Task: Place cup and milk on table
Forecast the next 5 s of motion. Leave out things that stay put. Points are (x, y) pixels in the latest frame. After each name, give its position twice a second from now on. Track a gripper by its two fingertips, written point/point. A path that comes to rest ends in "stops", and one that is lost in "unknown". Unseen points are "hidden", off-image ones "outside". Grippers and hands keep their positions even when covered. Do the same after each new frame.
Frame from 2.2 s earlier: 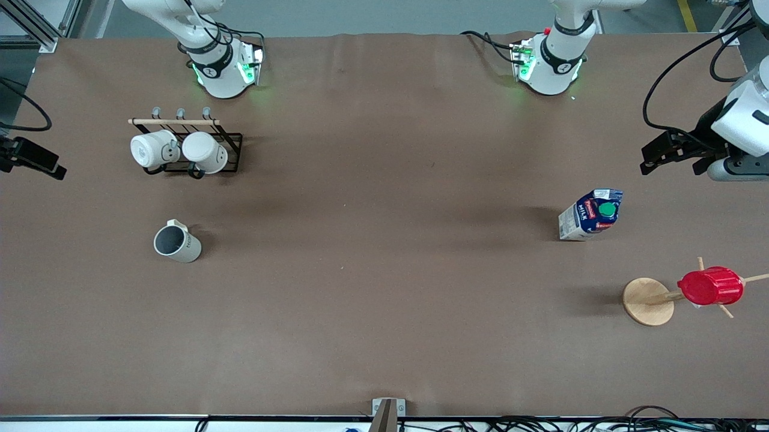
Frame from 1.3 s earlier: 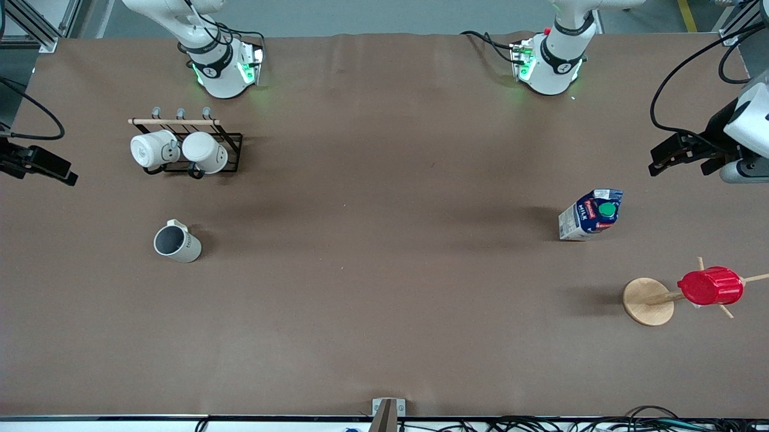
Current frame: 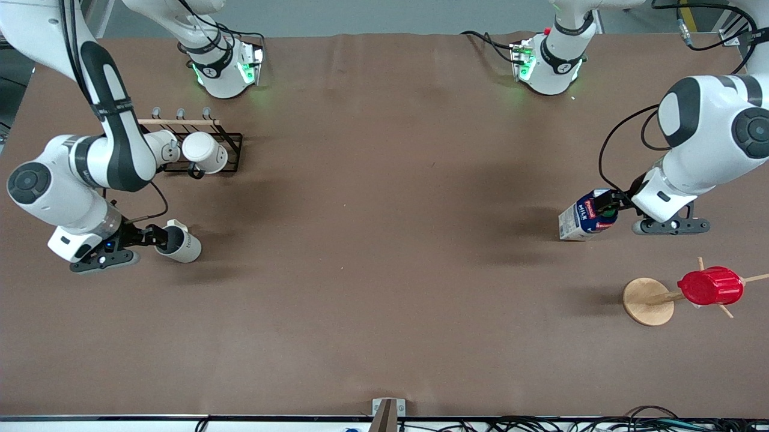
grey mug: (177, 241) (185, 244) (194, 247) (204, 249) (277, 243) (349, 236) (387, 233) stops
blue and white milk carton: (589, 215) (589, 215) (589, 215) (588, 215) (572, 214) (556, 214) (548, 214) hidden hidden hidden hidden
robot's left gripper: (604, 208)/(643, 207) (593, 211)/(630, 211) (592, 210)/(629, 209) (603, 207)/(620, 207) (600, 207)/(611, 207) (590, 209)/(602, 209) (544, 209)/(556, 209) (486, 221)/(498, 220) (457, 214)/(468, 214) (446, 208)/(457, 208) (440, 209)/(451, 209)
robot's right gripper: (127, 254)/(162, 247) (140, 254)/(173, 246) (155, 254)/(167, 252) (185, 256)/(187, 256) (299, 256)/(301, 256) (363, 240)/(364, 240) (371, 239)/(379, 237) (298, 232)/(336, 235) (131, 212)/(179, 225) (29, 175)/(81, 187) (17, 161)/(65, 170)

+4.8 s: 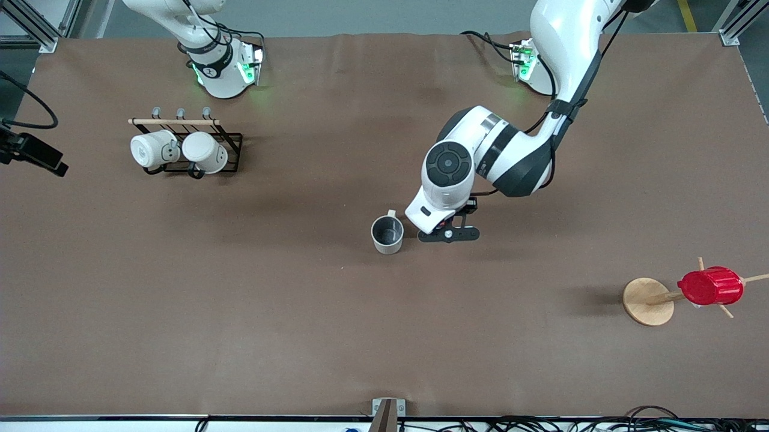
robot's left gripper: (444, 209)/(455, 208) (434, 209)/(445, 209) (435, 214)/(446, 213) (433, 214)/(445, 213) (420, 216)/(453, 212) (451, 214)/(492, 209) (528, 193)/(574, 190) (575, 163)/(623, 163) (600, 160)/(650, 163) (616, 160)/(667, 164) (616, 164)/(667, 167)

